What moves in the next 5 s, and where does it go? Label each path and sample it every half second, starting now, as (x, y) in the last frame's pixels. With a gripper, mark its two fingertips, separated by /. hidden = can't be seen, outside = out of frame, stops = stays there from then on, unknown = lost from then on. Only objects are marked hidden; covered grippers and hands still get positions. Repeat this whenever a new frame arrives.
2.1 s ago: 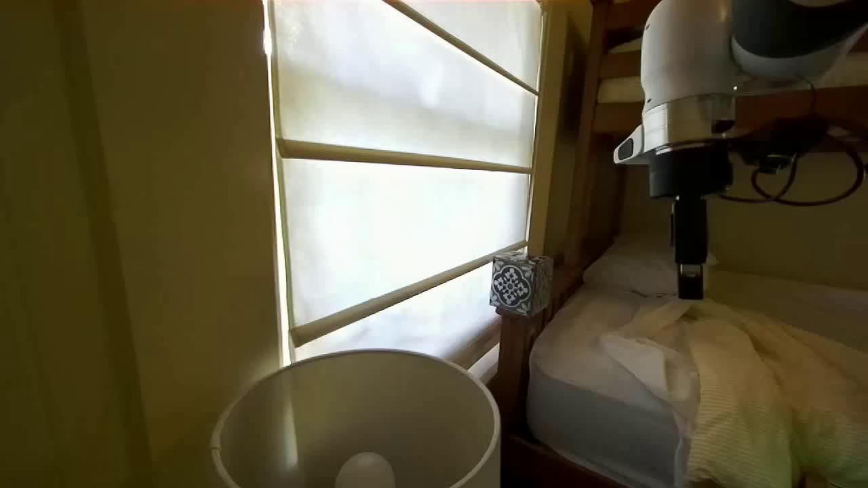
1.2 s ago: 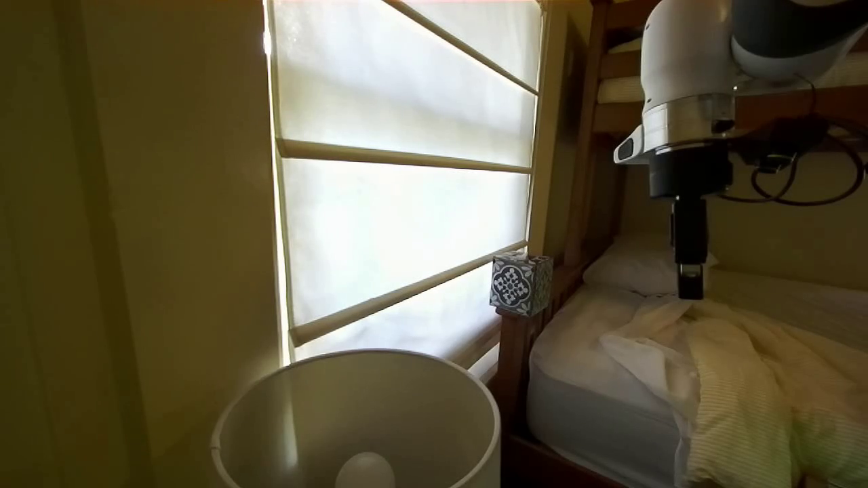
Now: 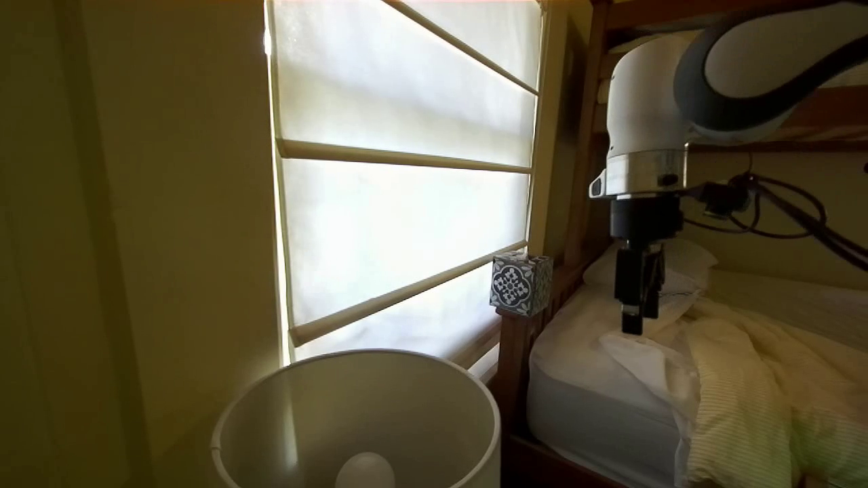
gripper: (649, 316)/(633, 331) (630, 374)/(610, 396) (625, 387)/(605, 411) (595, 442)/(571, 461) outside outside outside outside outside outside outside

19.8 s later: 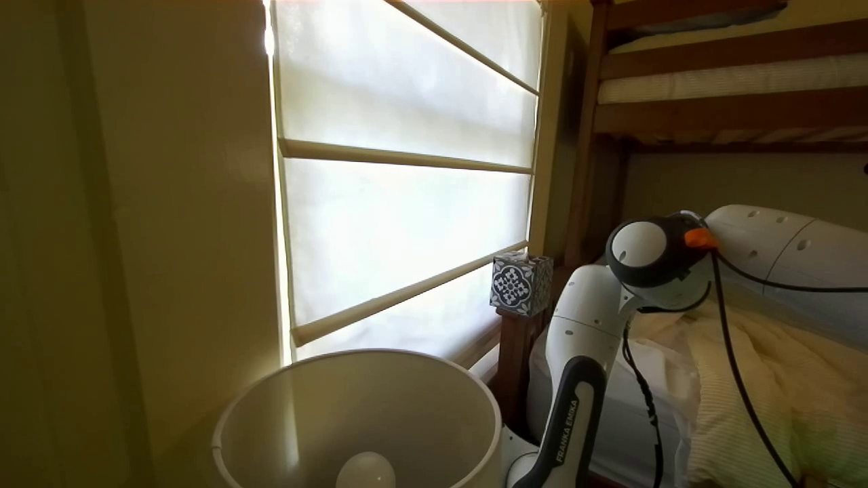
lamp with white drum shade: (357, 431) (357, 431) (357, 431) (356, 431) (343, 431) (330, 431) (340, 432) stops
gripper: outside outside outside outside outside outside outside (500, 487)/outside outside outside (552, 462)/outside

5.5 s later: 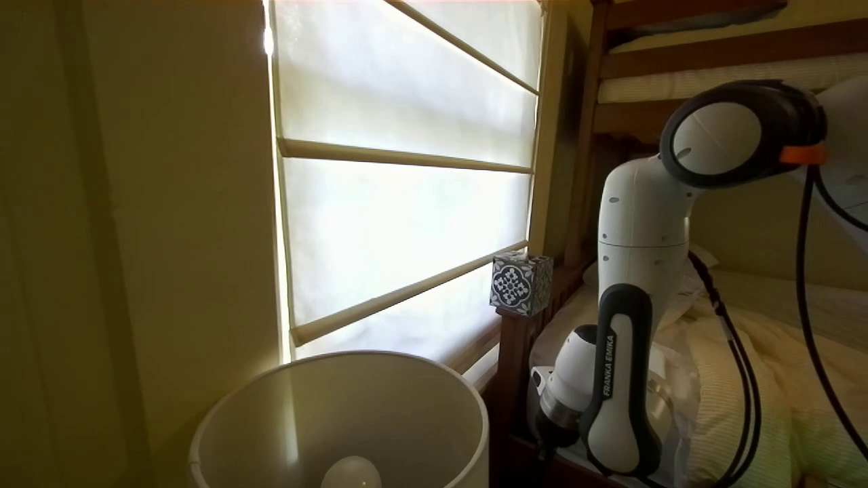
gripper: (542, 454)/(528, 485) (538, 467)/outside (538, 475)/outside (539, 475)/outside (546, 467)/outside stops

